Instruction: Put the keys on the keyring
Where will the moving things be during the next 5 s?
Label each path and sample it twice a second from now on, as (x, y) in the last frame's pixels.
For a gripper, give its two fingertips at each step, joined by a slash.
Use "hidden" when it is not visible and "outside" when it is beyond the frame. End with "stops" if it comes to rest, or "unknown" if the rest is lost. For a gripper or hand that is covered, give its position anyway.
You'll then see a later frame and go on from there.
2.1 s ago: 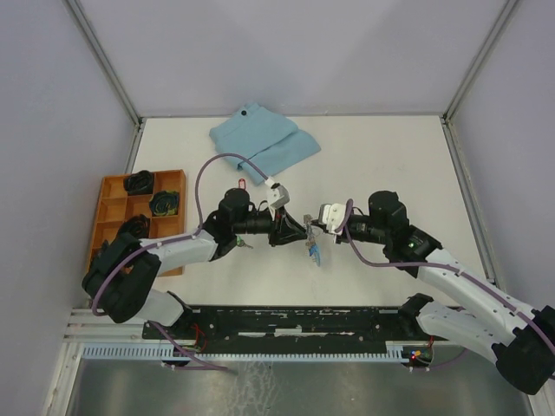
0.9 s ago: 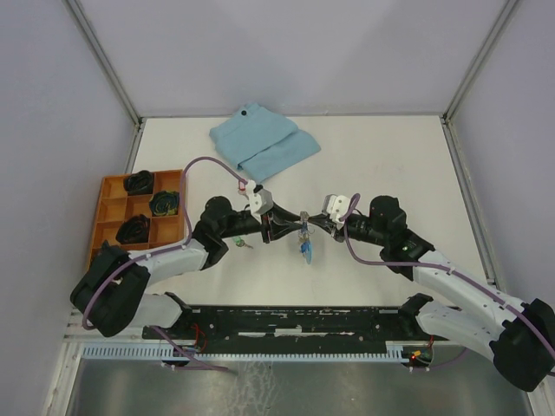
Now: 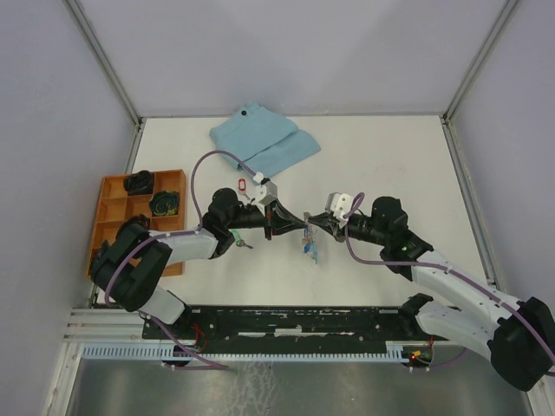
robot's right gripper: (308, 219)/(308, 219) (307, 219)/(307, 219) (310, 226)/(310, 224) (309, 229)/(309, 228) (308, 225)/(308, 225) (304, 221)/(304, 221) (306, 223)/(306, 222) (310, 230)/(311, 219) (312, 236)/(311, 225) (311, 236)/(310, 226) (311, 231)/(311, 231)

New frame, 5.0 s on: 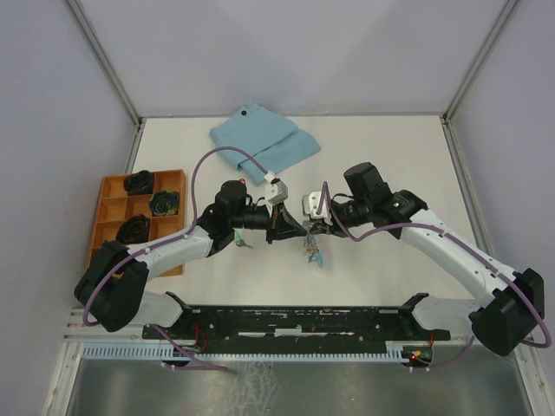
robot's right gripper: (311, 231)/(311, 231) (306, 229)/(306, 229) (310, 233)/(310, 230) (316, 237)/(316, 224) (316, 229)/(313, 216) (317, 234)/(314, 227) (314, 232)/(312, 226) (314, 234)/(312, 229) (313, 232)/(313, 232) (311, 230)/(311, 230) (307, 227)/(307, 227)

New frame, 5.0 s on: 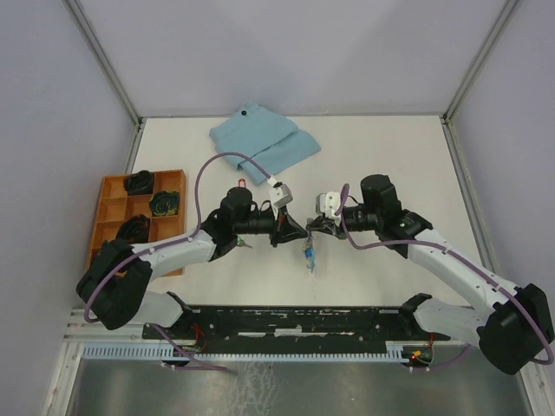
large metal keyring with blue handle: (310, 246) (310, 237) (311, 238) (312, 238) (311, 237) (309, 234) (308, 234) (308, 235) (310, 230) (310, 219) (300, 218)
robot's left gripper: (308, 234)/(308, 234) (302, 227)/(303, 228) (306, 217)/(308, 219) (313, 218)/(313, 220) (301, 216)/(303, 218) (290, 214)/(294, 220) (300, 212)/(303, 219) (307, 220)/(309, 226) (306, 221)/(307, 224) (284, 216)/(291, 222) (256, 211)/(271, 218)
robot's right gripper: (307, 227)/(307, 227) (309, 220)/(309, 220) (307, 218)/(307, 218) (307, 218)/(307, 218) (309, 212)/(309, 212) (308, 213)/(308, 213) (305, 214)/(305, 214) (303, 214)/(303, 214) (305, 214)/(305, 214) (308, 202)/(308, 202) (300, 206)/(300, 206)

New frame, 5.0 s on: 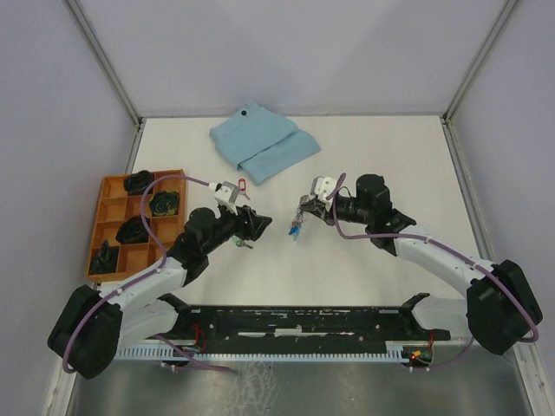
large metal keyring with blue handle: (299, 218) (293, 221) (291, 224) (293, 227) (294, 230) (295, 230) (296, 229) (295, 228) stops
robot's left gripper: (256, 211)/(270, 218) (244, 223)/(260, 226) (253, 236)/(267, 238) (260, 234)/(273, 237) (269, 233)/(283, 237) (269, 235)/(284, 239) (273, 237)/(284, 239) (273, 237)/(283, 239) (264, 229)/(277, 231) (258, 230)/(272, 232) (260, 233)/(274, 234)
robot's right gripper: (300, 206)/(300, 206) (301, 230)/(301, 230) (299, 247)/(299, 247) (301, 251)/(306, 244) (310, 256)/(318, 248) (309, 260)/(315, 255) (304, 262)/(311, 255) (301, 262)/(310, 252) (305, 254)/(326, 237) (307, 251)/(331, 233) (308, 255)/(331, 239)

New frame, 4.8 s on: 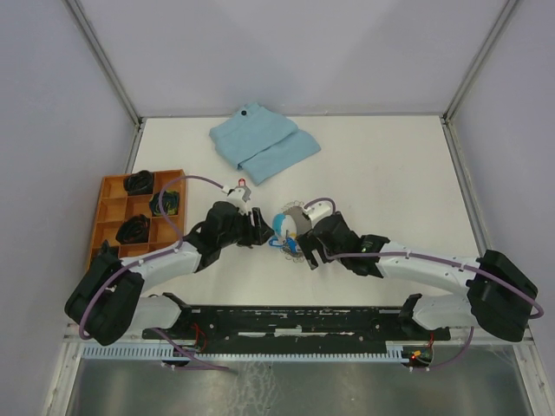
robot's left gripper: (259, 230)/(273, 232) (262, 238)/(276, 239) (267, 237)/(279, 237) (269, 236)/(280, 237) (269, 236)/(279, 236) (269, 236)/(279, 236) (269, 236)/(279, 236) (262, 231)/(276, 233) (272, 220)/(284, 231) (289, 218)/(298, 235) (299, 219)/(303, 227)
robot's right gripper: (308, 253)/(332, 237) (303, 261)/(325, 245) (298, 260)/(317, 246) (305, 254)/(314, 247) (305, 251)/(314, 243) (300, 257)/(307, 250) (297, 258)/(303, 252) (305, 246)/(305, 246) (308, 229)/(308, 229) (307, 223)/(307, 223) (306, 223)/(306, 223)

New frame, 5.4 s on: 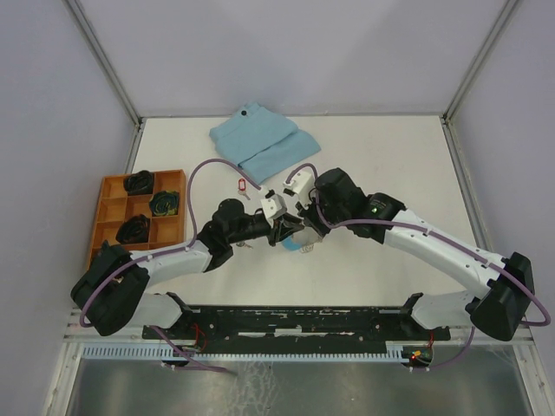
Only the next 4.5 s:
robot's left gripper: (302, 222)/(304, 225) (302, 222)/(304, 225) (302, 222)/(304, 225) (302, 222)/(303, 225) (302, 223)/(303, 226) (302, 224)/(302, 226) (301, 227)/(301, 228) (293, 221)/(298, 231) (295, 228)/(300, 238) (275, 216)/(281, 227)
robot's right gripper: (306, 222)/(306, 222) (309, 218)/(316, 211) (306, 217)/(312, 211) (302, 217)/(307, 213) (305, 217)/(309, 213) (301, 222)/(305, 219) (300, 222)/(301, 222) (298, 216)/(298, 216) (294, 212)/(294, 212) (292, 214)/(292, 214)

